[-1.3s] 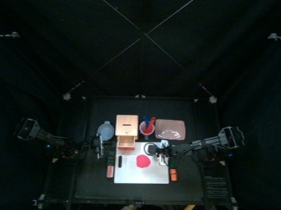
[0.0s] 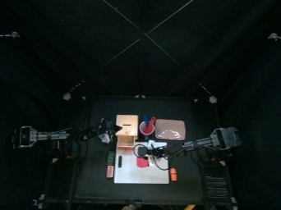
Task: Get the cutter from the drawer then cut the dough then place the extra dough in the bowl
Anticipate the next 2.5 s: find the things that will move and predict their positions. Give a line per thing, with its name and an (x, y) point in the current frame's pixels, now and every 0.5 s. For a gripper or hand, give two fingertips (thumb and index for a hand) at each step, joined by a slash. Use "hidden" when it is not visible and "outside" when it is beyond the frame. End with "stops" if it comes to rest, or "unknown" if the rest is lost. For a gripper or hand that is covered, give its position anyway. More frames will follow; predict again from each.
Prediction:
left gripper: (122, 129)/(122, 127) (122, 123)/(121, 117) (122, 117)/(120, 108) (122, 117)/(120, 107) (123, 118)/(122, 108) (123, 119)/(122, 109)
right gripper: (149, 163)/(150, 149) (143, 164)/(143, 150) (137, 166)/(137, 152) (133, 165)/(134, 151) (132, 163)/(133, 149) (132, 161)/(133, 147)
hand on the left: outside outside (94, 203)/(98, 195) (96, 204)/(101, 196) (98, 205)/(103, 197) (99, 205)/(105, 197)

